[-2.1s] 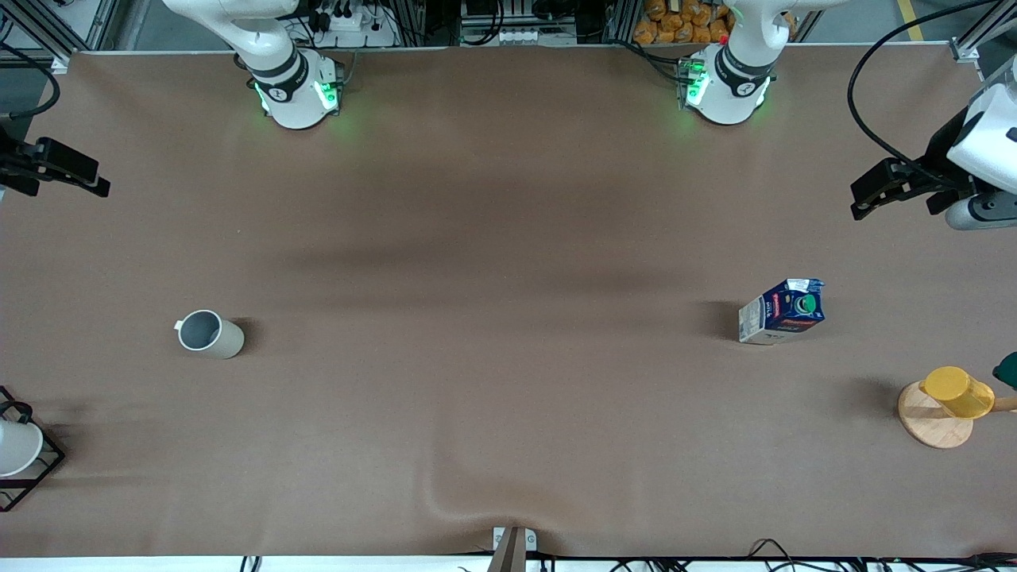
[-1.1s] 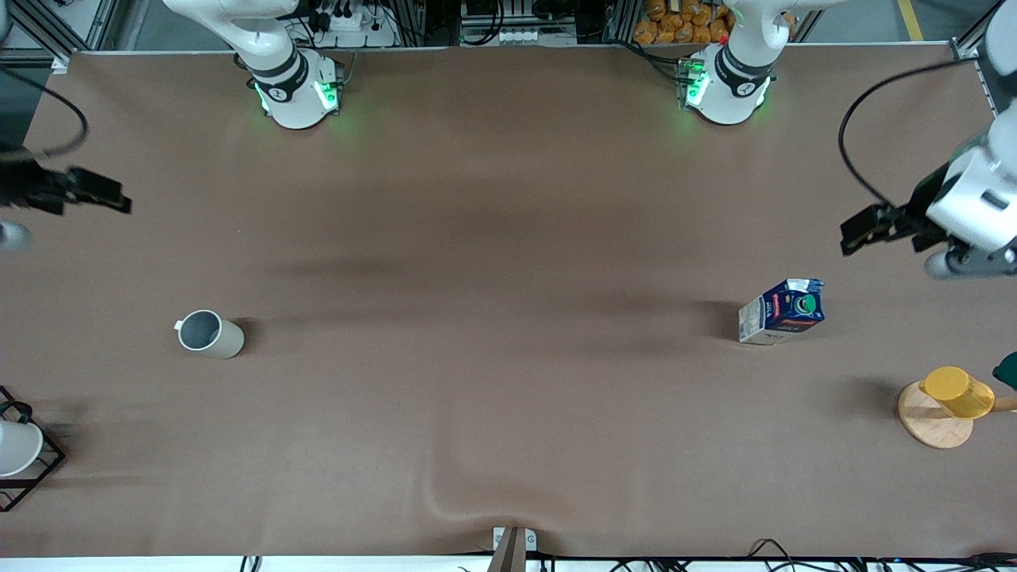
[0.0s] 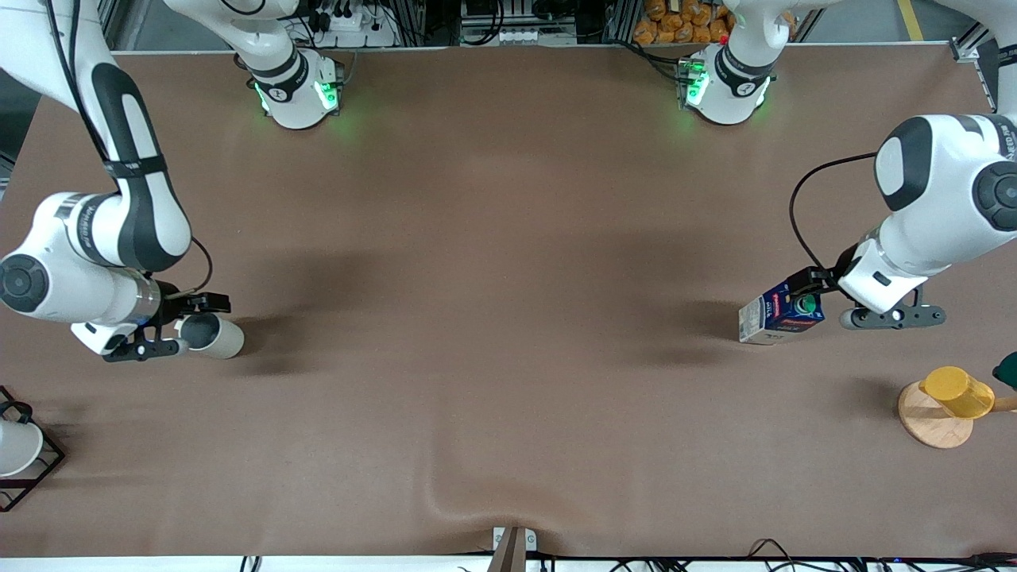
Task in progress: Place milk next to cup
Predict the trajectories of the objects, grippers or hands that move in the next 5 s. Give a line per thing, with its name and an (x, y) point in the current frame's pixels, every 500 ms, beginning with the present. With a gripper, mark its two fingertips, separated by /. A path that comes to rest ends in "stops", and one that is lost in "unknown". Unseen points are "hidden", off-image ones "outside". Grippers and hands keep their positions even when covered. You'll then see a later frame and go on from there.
grey cup with handle: (210, 334) (210, 334) (210, 334) (207, 335) (204, 342) (200, 354) (268, 349) (339, 344) (401, 341) (448, 344) (483, 345)
blue and white milk carton: (782, 311) (782, 311) (782, 311) (782, 311) (781, 312) (780, 313) (785, 318) (791, 324) (787, 324) (766, 314) (735, 304)
robot's left gripper: (795, 296)/(847, 294) (783, 297)/(833, 297) (777, 304)/(825, 306) (775, 305)/(819, 307) (775, 307)/(817, 309) (781, 308)/(809, 309) (793, 317)/(815, 318) (798, 321)/(821, 322) (800, 316)/(824, 318) (781, 308)/(806, 309) (742, 299)/(766, 296)
robot's right gripper: (182, 312)/(225, 307) (194, 323)/(236, 317) (203, 337)/(244, 329) (204, 346)/(228, 340) (223, 340)/(226, 339) (220, 352)/(223, 351) (242, 357)/(245, 356) (351, 342)/(354, 340) (427, 324)/(429, 322) (468, 334)/(470, 332) (496, 327)/(500, 321)

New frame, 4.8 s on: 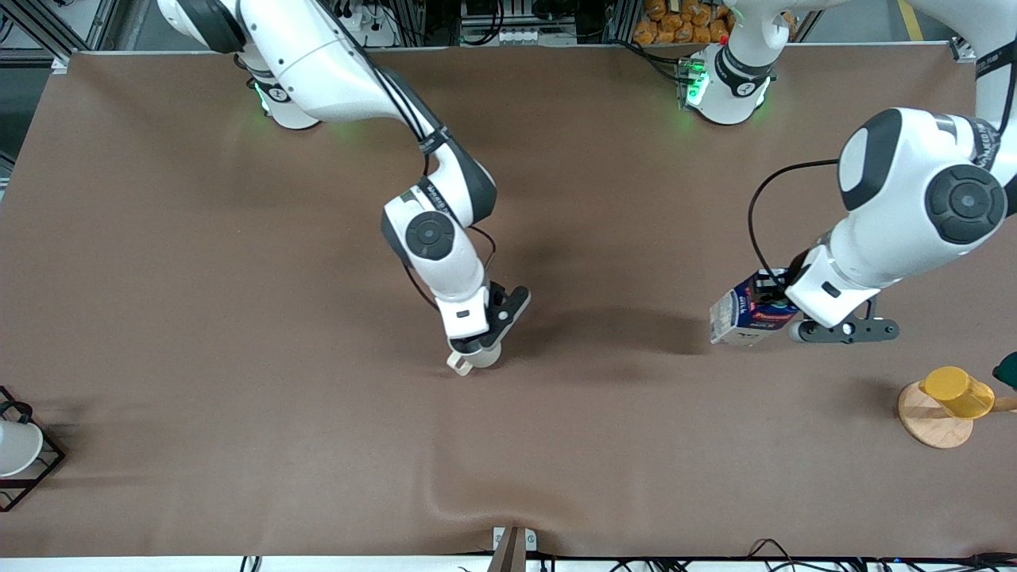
blue and white milk carton: (753, 308) (705, 296) (643, 281) (573, 265) (537, 265) (515, 268) (503, 272) stops
robot's left gripper: (756, 302)/(781, 301) (712, 292)/(735, 287) (623, 266)/(646, 260) (562, 255)/(584, 253) (522, 253)/(544, 254) (504, 257)/(526, 257) (487, 264)/(508, 262) (488, 270)/(509, 267) (492, 270)/(512, 267) (486, 269)/(523, 264) (484, 258)/(533, 252)
robot's right gripper: (490, 329)/(491, 327) (505, 333)/(519, 310) (491, 338)/(517, 301) (382, 349)/(424, 314) (248, 354)/(299, 330) (176, 303)/(229, 292) (93, 255)/(149, 250) (66, 210)/(123, 212) (61, 204)/(119, 207) (45, 203)/(109, 204) (48, 204)/(112, 205)

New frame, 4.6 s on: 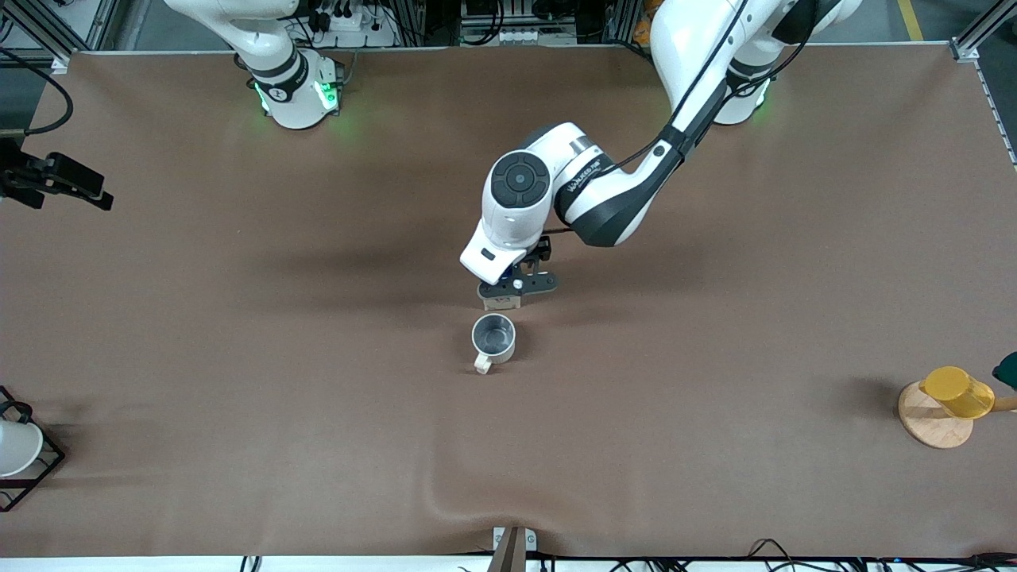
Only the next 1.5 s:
robot's left gripper: (483, 269)/(525, 263) (488, 254)/(539, 247) (687, 250)/(752, 237) (850, 237)/(914, 217)

